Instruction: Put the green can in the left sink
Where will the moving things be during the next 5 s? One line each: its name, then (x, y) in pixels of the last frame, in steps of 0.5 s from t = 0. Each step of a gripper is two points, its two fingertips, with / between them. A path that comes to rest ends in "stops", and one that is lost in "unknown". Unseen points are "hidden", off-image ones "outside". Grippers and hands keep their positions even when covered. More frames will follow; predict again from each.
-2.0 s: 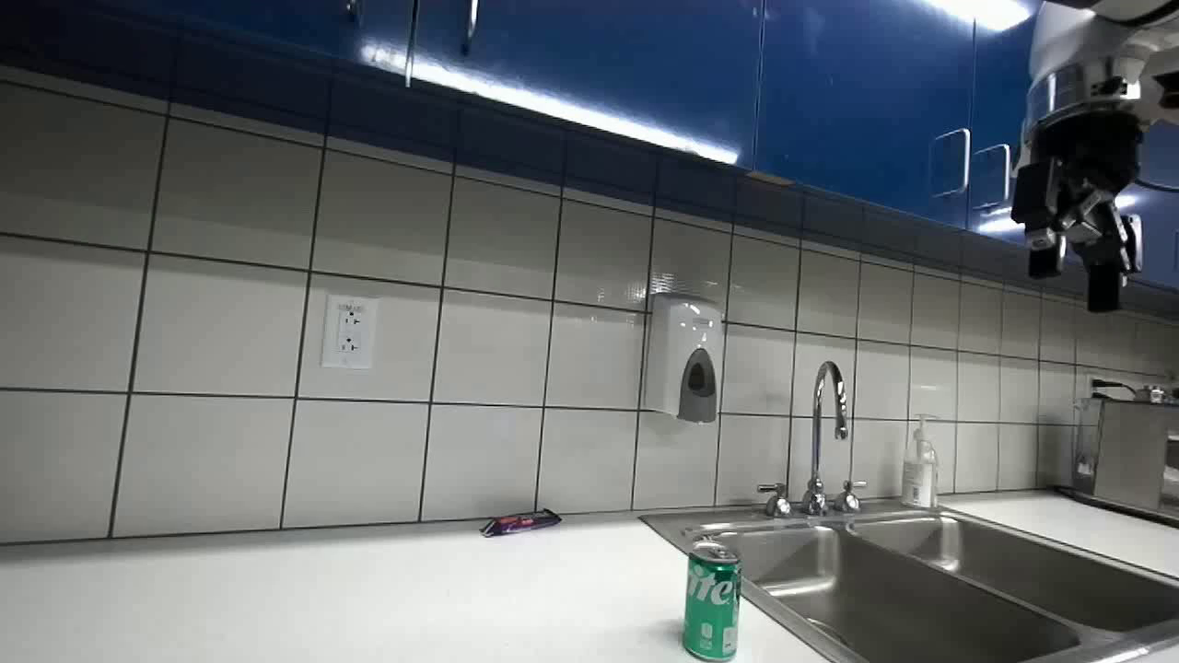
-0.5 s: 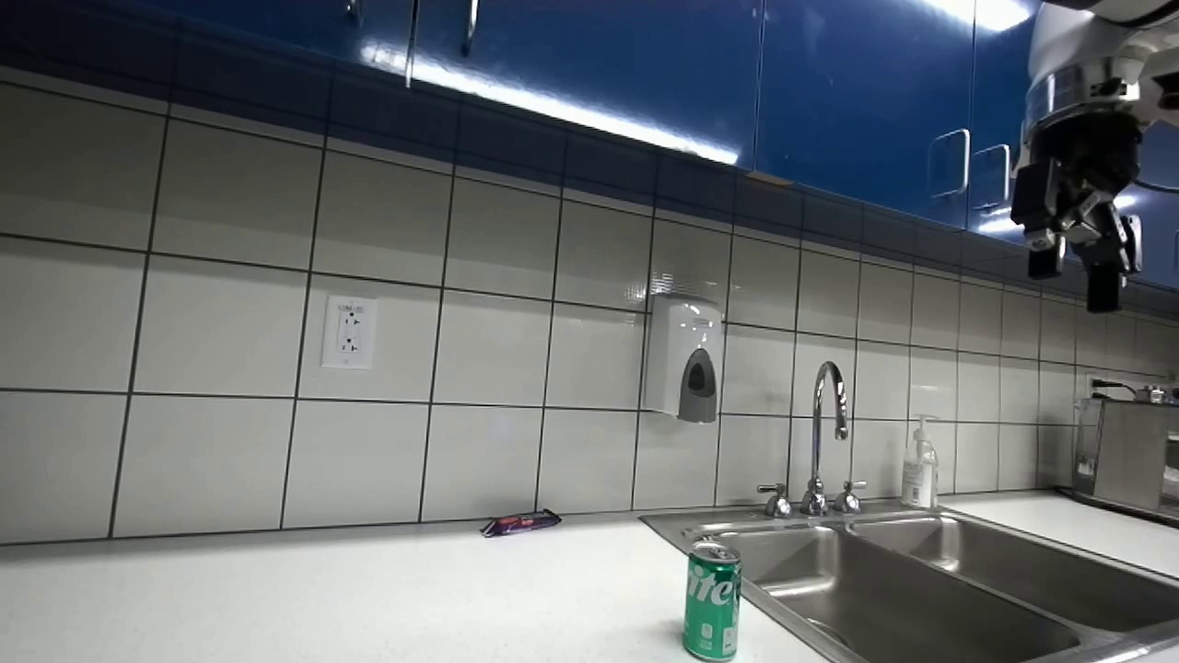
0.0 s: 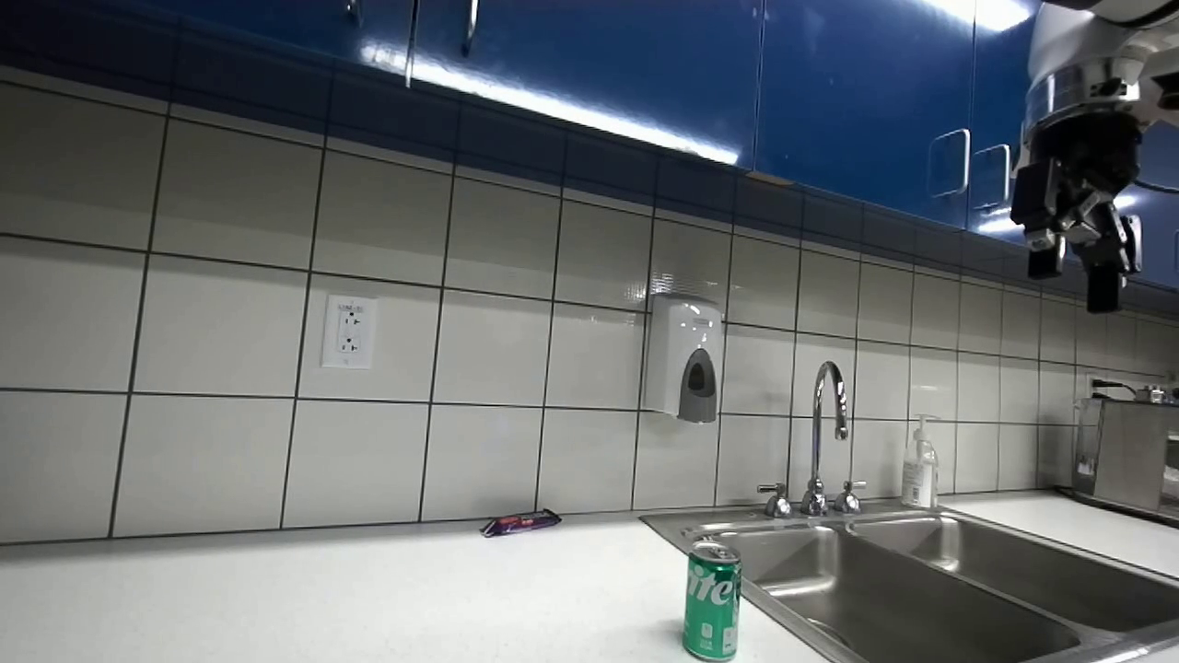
gripper: (1099, 312)/(1050, 280) (1098, 354)/(1059, 321) (1049, 397)/(1023, 369) (966, 435)/(942, 420) (883, 461)/(858, 461) (850, 523)/(824, 536) (820, 558)/(794, 577) (787, 574)/(761, 596) (747, 581)/(721, 605) (730, 592)/(704, 617) (719, 600)/(701, 619)

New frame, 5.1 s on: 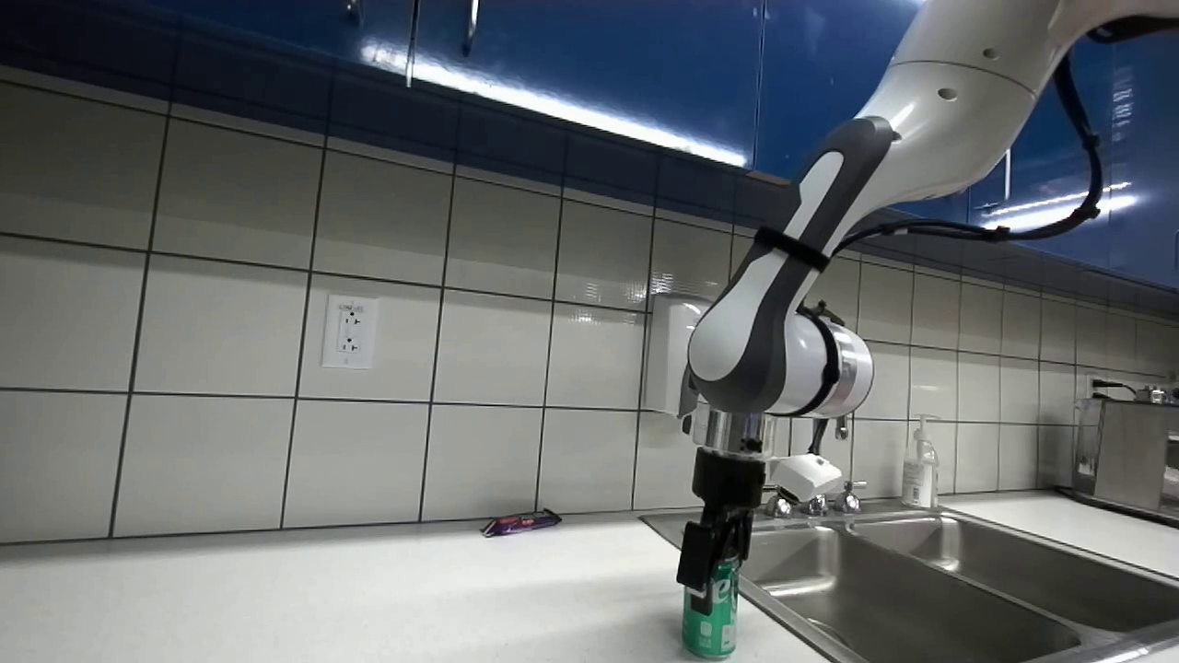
green soda can: (709, 600) (713, 584) (718, 532) (741, 506) (776, 499) (818, 508) (853, 529) (869, 559) (875, 591) (886, 628) (897, 647)
gripper: (719, 600)/(701, 619) (721, 585)/(702, 601) (725, 538)/(703, 547) (752, 510)/(727, 516) (785, 504)/(759, 508) (832, 512)/(803, 515) (869, 533)/(838, 536) (886, 564)/(854, 567) (892, 595)/(859, 599) (903, 637)/(870, 641) (916, 655)/(883, 659)

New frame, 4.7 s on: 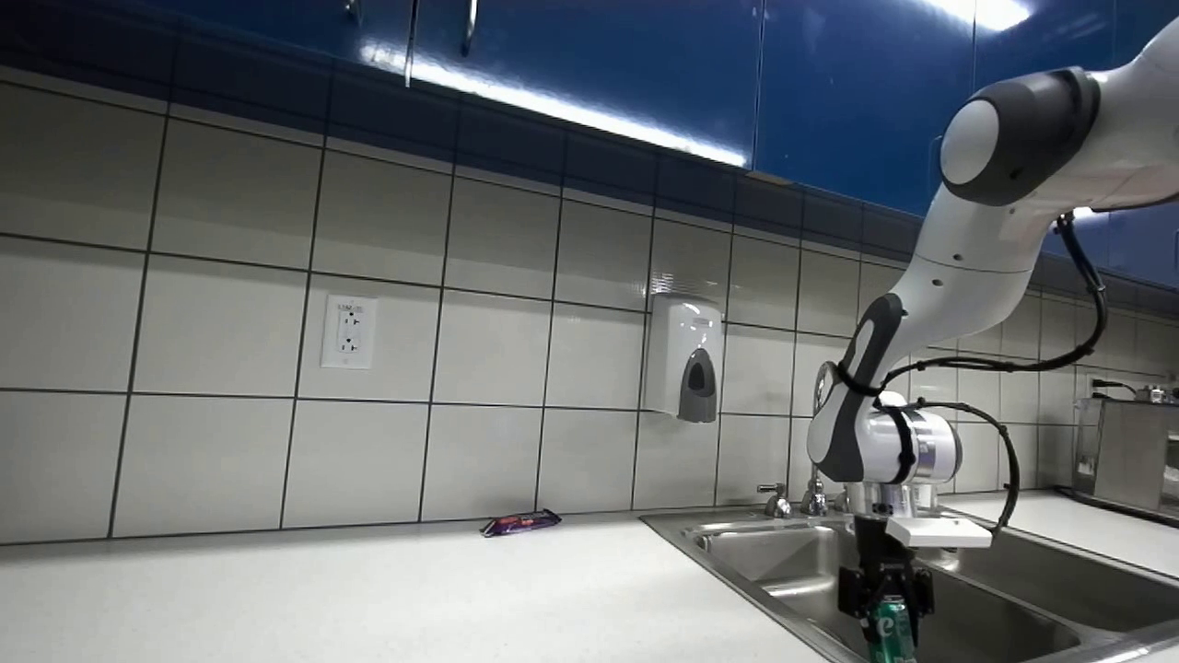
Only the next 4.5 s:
gripper: (908, 646)/(875, 650) (920, 659)/(886, 661) (920, 660)/outside (921, 650)/(876, 654) (905, 632)/(862, 636) (877, 578)/(837, 581) (862, 543)/(822, 546) (846, 535)/(808, 539) (841, 522)/(804, 528) (864, 524)/(827, 531)

